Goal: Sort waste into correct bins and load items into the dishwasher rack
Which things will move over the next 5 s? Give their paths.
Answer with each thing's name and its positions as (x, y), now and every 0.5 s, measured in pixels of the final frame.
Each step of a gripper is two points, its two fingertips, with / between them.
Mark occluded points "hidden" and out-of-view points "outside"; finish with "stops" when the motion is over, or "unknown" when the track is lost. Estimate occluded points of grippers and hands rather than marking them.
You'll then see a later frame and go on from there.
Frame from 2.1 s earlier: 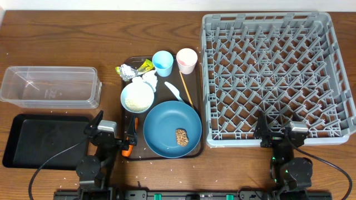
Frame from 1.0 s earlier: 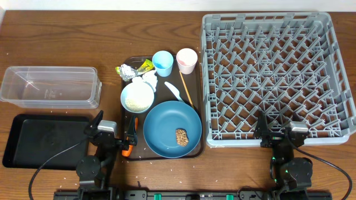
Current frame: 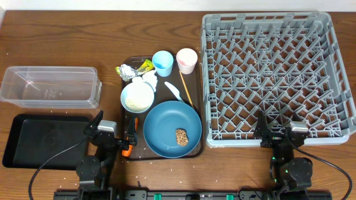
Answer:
left gripper: (102, 111)/(133, 116) (102, 111)/(133, 116) (106, 111)/(136, 117) (113, 110)/(140, 119) (112, 104)/(140, 112) (116, 88)/(141, 92) (145, 74)/(148, 79) (150, 65)/(155, 67) (153, 58)/(160, 58) (153, 59)/(160, 59) (154, 61)/(159, 61)
right gripper: (261, 113)/(293, 113) (261, 113)/(293, 113) (261, 112)/(294, 112) (259, 110)/(294, 110) (261, 99)/(292, 104) (247, 68)/(253, 91) (233, 70)/(244, 90) (236, 73)/(244, 89) stops

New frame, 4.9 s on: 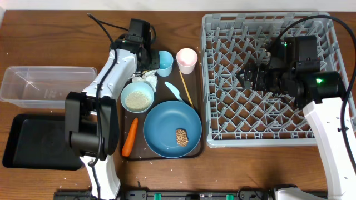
light blue cup: (164, 63) (164, 65) (162, 67) (166, 56) (189, 58) (193, 62) (193, 65) (192, 60) (234, 42) (305, 72) (303, 86)
left gripper: (154, 61)/(159, 61) (155, 61)/(160, 62) (156, 63)/(161, 64) (155, 55)/(159, 56) (177, 54)/(178, 58) (181, 57)/(182, 61) (181, 60)/(181, 63) (179, 58)/(179, 61) (174, 53)/(174, 56) (165, 57)/(165, 60) (165, 57)/(165, 60)
right gripper: (237, 74)/(243, 88) (237, 76)/(243, 89) (236, 78)/(243, 91) (235, 74)/(240, 88) (225, 62)/(218, 82) (215, 58)/(208, 89) (207, 55)/(201, 93) (206, 52)/(195, 80) (240, 42)/(229, 57) (307, 70)/(298, 81) (304, 80)/(295, 89)

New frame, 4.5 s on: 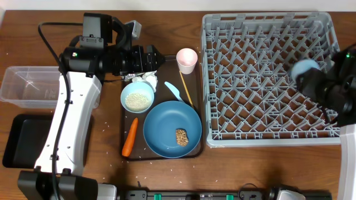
light blue cup: (305, 72) (303, 86) (301, 101) stops
left gripper: (165, 57)/(165, 60) (165, 57)/(165, 60) (165, 57)/(165, 60) (169, 60)/(169, 63) (170, 63)/(170, 66) (170, 64)/(170, 67) (170, 64)/(170, 67) (171, 63)/(172, 66) (175, 59)/(181, 60) (176, 61)/(182, 61) (174, 59)/(179, 60)
right gripper: (307, 70)/(298, 81) (304, 80)/(295, 89) (301, 91)/(291, 97) (311, 79)/(300, 91) (302, 76)/(292, 91) (288, 76)/(281, 91) (287, 79)/(281, 93) (295, 74)/(289, 88) (282, 76)/(283, 89) (275, 78)/(280, 90) (272, 79)/(277, 91)

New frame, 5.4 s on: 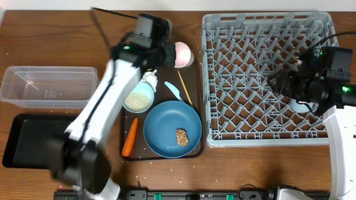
pink cup: (181, 55) (191, 61) (202, 68) (203, 67) (223, 48) (279, 50) (318, 78) (327, 89) (335, 98) (331, 101) (332, 98)
left gripper: (171, 54)/(176, 56) (180, 58)/(182, 60) (188, 62)/(188, 65) (188, 61)/(188, 65) (179, 60)/(179, 63) (171, 63)/(171, 66) (171, 64)/(171, 67) (170, 65)/(170, 67) (170, 65)/(170, 68) (169, 66)/(169, 69) (162, 71)/(163, 75)
right gripper: (268, 79)/(275, 92) (245, 70)/(245, 91) (223, 60)/(215, 90) (216, 58)/(208, 86) (235, 47)/(225, 65) (287, 49)/(275, 59) (324, 75)/(312, 82) (333, 84)/(321, 90) (339, 90)/(328, 97) (330, 89)/(339, 105) (335, 64)/(339, 76)

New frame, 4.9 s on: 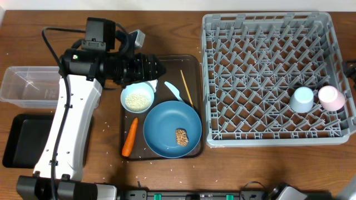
orange carrot: (130, 138) (130, 138) (130, 138) (130, 138) (130, 138) (130, 138) (131, 138) (112, 137) (90, 135) (67, 134) (66, 136)
left gripper: (165, 68)/(165, 72) (151, 80)/(152, 88) (140, 89)/(141, 101) (137, 93)/(139, 104) (134, 103)/(138, 112) (127, 120)/(139, 124) (124, 134)/(138, 135) (108, 134)/(116, 138) (88, 131)/(90, 138) (69, 129)/(67, 139) (68, 130)/(64, 147)
right gripper: (345, 64)/(347, 75) (298, 64)/(307, 81) (260, 64)/(274, 87) (259, 66)/(273, 88) (260, 68)/(273, 89) stops

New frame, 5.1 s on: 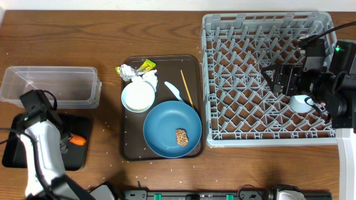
orange carrot: (67, 136) (67, 138) (66, 139) (64, 143) (62, 147) (62, 146) (62, 146) (62, 146) (62, 147) (62, 147) hidden
blue plate: (172, 129) (172, 129) (172, 129) (172, 129) (172, 129) (172, 129) (169, 128) (168, 127) (166, 127) (156, 100) (72, 122)
brown food scrap: (182, 137) (182, 137) (182, 137) hidden hidden hidden hidden hidden (157, 121) (147, 101) hidden
left gripper: (69, 130)/(63, 149) (109, 109)/(111, 116) (152, 119)/(152, 131) (174, 132)/(171, 141) (195, 145)/(190, 150) (198, 147)/(193, 151) (195, 142)/(191, 146) (194, 140)/(190, 144) (192, 139)/(189, 143) (181, 116)/(178, 120) (105, 118)/(102, 122)

